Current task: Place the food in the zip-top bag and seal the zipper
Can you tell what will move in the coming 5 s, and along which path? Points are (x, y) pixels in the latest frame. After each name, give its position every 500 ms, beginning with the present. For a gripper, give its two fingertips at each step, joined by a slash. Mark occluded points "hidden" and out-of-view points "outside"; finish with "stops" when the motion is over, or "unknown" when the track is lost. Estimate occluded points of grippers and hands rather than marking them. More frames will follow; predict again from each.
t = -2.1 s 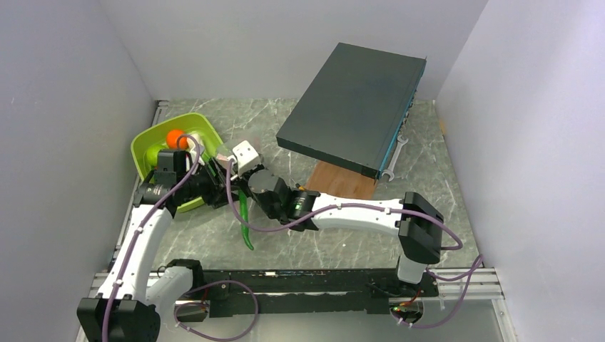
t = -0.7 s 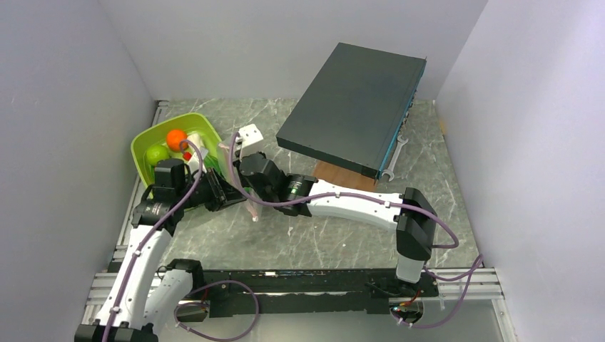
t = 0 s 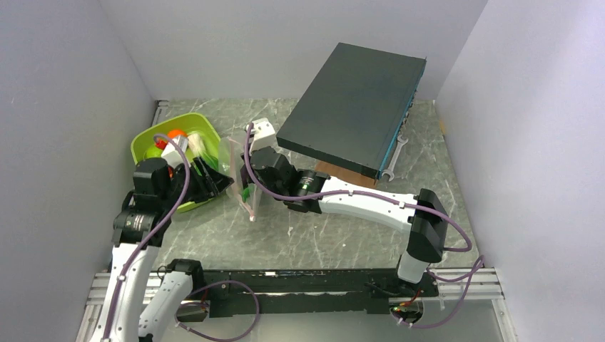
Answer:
clear zip-top bag: (244, 178) (247, 176) (250, 172) (250, 171) (251, 174) (257, 176) (265, 180) (270, 183) (270, 182) (271, 182) (266, 179)
curved green chili pepper: (247, 186) (248, 185) (250, 184) (257, 184) (258, 187) (261, 190) (271, 190) (273, 194) (272, 194) (273, 194) (269, 190)
purple eggplant: (246, 174) (248, 173) (250, 171) (253, 169) (254, 175) stops
robot's left gripper: (221, 182)/(232, 179) (235, 175)/(236, 175) (232, 176)/(232, 176) (238, 176)/(238, 176) (234, 184)/(234, 184) (221, 194)/(238, 187) (172, 202)/(198, 190) (176, 177)/(201, 164) (186, 164)/(205, 152) (206, 155)/(207, 154) (212, 155)/(214, 155)
robot's right gripper: (245, 158)/(245, 158) (245, 159)/(245, 159) (253, 146)/(253, 146) (254, 148)/(254, 148) (252, 153)/(252, 153) (260, 154)/(260, 154) (264, 157)/(264, 157) (268, 159)/(268, 159) (267, 160)/(267, 160) (268, 160)/(268, 160) (265, 155)/(265, 155)

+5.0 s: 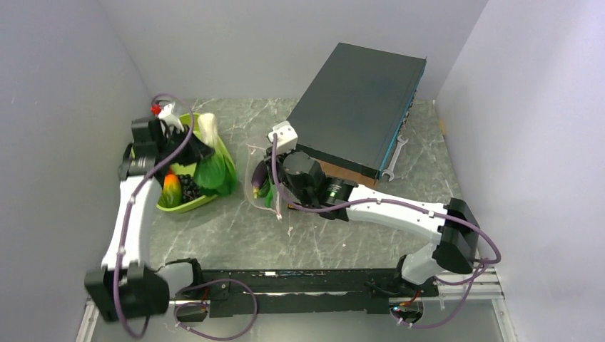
clear zip-top bag: (267, 180) (252, 168) (252, 172) (253, 176) (254, 179) (256, 178) (258, 178) (258, 178) (255, 178) stops
curved green chili pepper: (269, 191) (257, 181) hidden hidden hidden hidden hidden hidden hidden hidden hidden
bok choy: (214, 158) (219, 208) (229, 216) (238, 218) (246, 218) (254, 211) (259, 205) (258, 206) (261, 202) (256, 192) (254, 194)
robot's left gripper: (211, 151)/(212, 151) (220, 200)/(221, 200) (245, 216)/(246, 216) (251, 216)/(251, 215) (245, 207)/(246, 206) (232, 196)/(243, 188) (234, 214)/(245, 206) (244, 211)/(250, 203) (253, 217)/(257, 211) (245, 190)/(245, 190) (247, 195)/(247, 195)
robot's right gripper: (266, 156)/(266, 156) (250, 146)/(250, 146) (252, 148)/(252, 148) (262, 152)/(262, 152) (251, 161)/(251, 161) (250, 162)/(250, 162) (250, 161)/(250, 161) (249, 163)/(249, 163) (245, 163)/(245, 163) stops

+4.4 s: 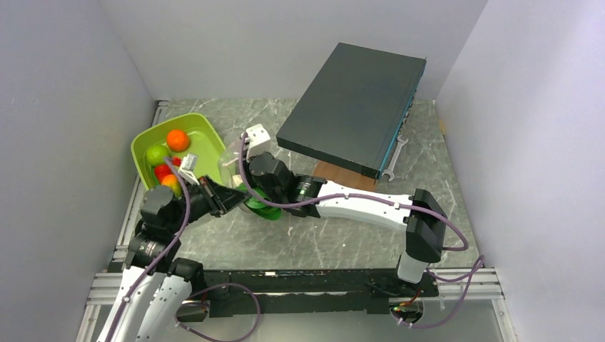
clear zip-top bag: (251, 177) (252, 181) (254, 186) (253, 189) (252, 191) (254, 190) (253, 178) (257, 179) (259, 182) (261, 184) (262, 187)
robot's left gripper: (249, 193)/(249, 193) (247, 193)/(247, 193) (236, 197)/(251, 196) (232, 192)/(240, 192) (222, 191)/(230, 191) (231, 194)/(235, 194) (242, 181)/(242, 181) (242, 179)/(242, 179) (248, 184)/(248, 184) (249, 175)/(249, 175) (252, 150)/(252, 150)
robot's right gripper: (244, 163)/(244, 163) (243, 163)/(243, 163) (249, 168)/(249, 168) (245, 169)/(245, 169) (246, 171)/(246, 171) (245, 170)/(245, 170) (249, 157)/(249, 157) (255, 158)/(255, 158) (256, 172)/(256, 172) (275, 168)/(275, 168) (266, 149)/(266, 149)

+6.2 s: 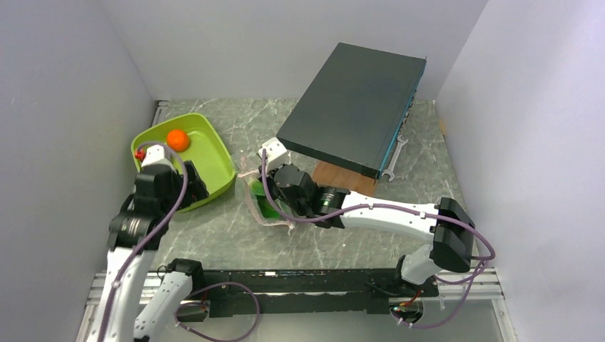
clear zip-top bag: (266, 192) (268, 192) (268, 192) (268, 192) (268, 193) (268, 197) (263, 202) (264, 201) (264, 195) (262, 184) (260, 172)
long green chili pepper: hidden (155, 183) (155, 183) (157, 184) (157, 184) (157, 184) (158, 184) (158, 184) (166, 184) (187, 183) (209, 182)
orange: (178, 140) (178, 140) (178, 140) (178, 140) (178, 140) (178, 140) (178, 140) (181, 139) (185, 137) (189, 136) (193, 135)
green apple: hidden (158, 155) (158, 155) hidden hidden (159, 154) (160, 151) (162, 146) (165, 144) (168, 144) (171, 143)
small red fruit: hidden hidden (164, 173) (164, 178) (164, 177) (164, 172) (165, 167) (167, 165) (170, 166) stops
robot's left gripper: (173, 195)/(202, 185) (154, 184)/(164, 180) (155, 183)/(162, 181) (174, 176)/(181, 173) (151, 174)/(169, 169) (149, 183)/(159, 179) (156, 187)/(165, 184) (163, 186)/(165, 185) (158, 178)/(160, 177) (183, 165)/(185, 164) (213, 189)/(215, 189)
robot's right gripper: (260, 175)/(260, 175) (262, 173)/(262, 173) (260, 175)/(260, 175) (260, 175)/(260, 175) (259, 177)/(259, 177) (259, 183)/(259, 183) (261, 183)/(261, 183) (261, 183)/(261, 183) (262, 182)/(262, 182) (255, 167)/(255, 167) (238, 139)/(238, 139)

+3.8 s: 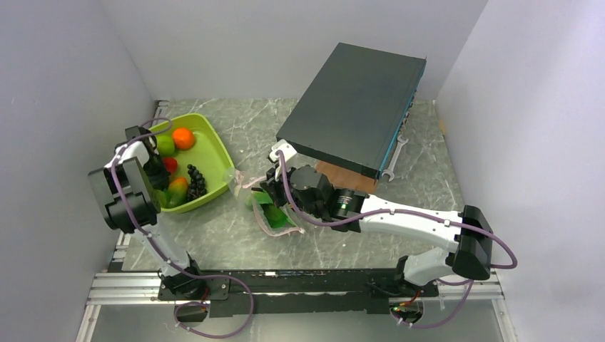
clear zip-top bag: (265, 200) (263, 188) (261, 176) (260, 169) (262, 174) (268, 183) (262, 199) (251, 213) (234, 209) (241, 194) (249, 194)
bok choy: (267, 205) hidden hidden hidden hidden hidden hidden hidden (238, 212) (247, 197) (256, 197)
long green chili pepper: (158, 184) (179, 183) (200, 182) (218, 185) (228, 197) (235, 210) (240, 225) (245, 237) (242, 222) (246, 199) (254, 200)
robot's left gripper: (164, 188)/(166, 187) (151, 164)/(154, 162) (210, 185)/(212, 185) (225, 202)/(227, 202) (233, 210)/(234, 209) (240, 230)/(241, 229) (244, 244)/(245, 243) (246, 241)/(247, 239) (243, 223)/(242, 221) (237, 221)/(229, 201) (218, 202)/(228, 200)
robot's right gripper: (261, 183)/(261, 183) (259, 177)/(259, 177) (247, 152)/(247, 152) (234, 129)/(234, 129) (262, 131)/(262, 131) (244, 160)/(244, 160) (235, 166)/(235, 166) (240, 178)/(240, 178) (239, 190)/(239, 190) (245, 173)/(245, 173) (245, 167)/(245, 167)

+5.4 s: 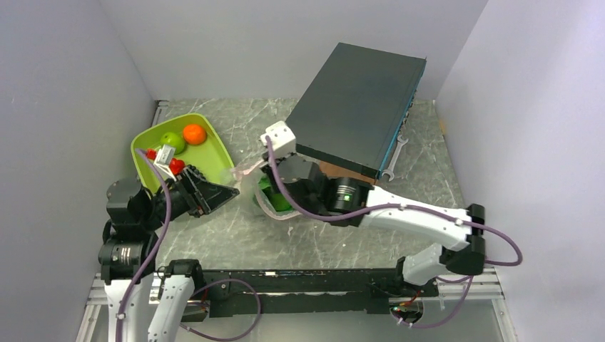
clear zip-top bag: (265, 191) (293, 209) (294, 214) (265, 200) (243, 200) (238, 205) (237, 212) (237, 218) (242, 218) (283, 215) (281, 215)
bok choy: (270, 194) (298, 213) (300, 220) (269, 205) (250, 203) (242, 210) (239, 215) (237, 218) (243, 218) (288, 215) (287, 214)
long green chili pepper: (268, 195) (300, 218) (299, 225) (266, 209) (251, 204) (241, 212) (239, 218) (237, 222) (242, 222) (289, 225) (283, 232)
robot's left gripper: (229, 191)/(237, 190) (228, 197)/(239, 192) (216, 220)/(230, 216) (225, 213)/(236, 209) (228, 209)/(237, 208) (222, 210)/(231, 208) (218, 202)/(218, 202) (223, 209)/(223, 209) (223, 210)/(224, 210) (225, 215)/(237, 211) (220, 213)/(233, 207)
robot's right gripper: (267, 161)/(267, 161) (342, 174)/(342, 174) (265, 199)/(265, 199) (258, 169)/(258, 169) (244, 180)/(244, 180) (230, 186)/(230, 186) (230, 199)/(236, 194) (209, 190)/(218, 173) (215, 185)/(215, 185) (282, 156)/(282, 156) (254, 177)/(254, 177)

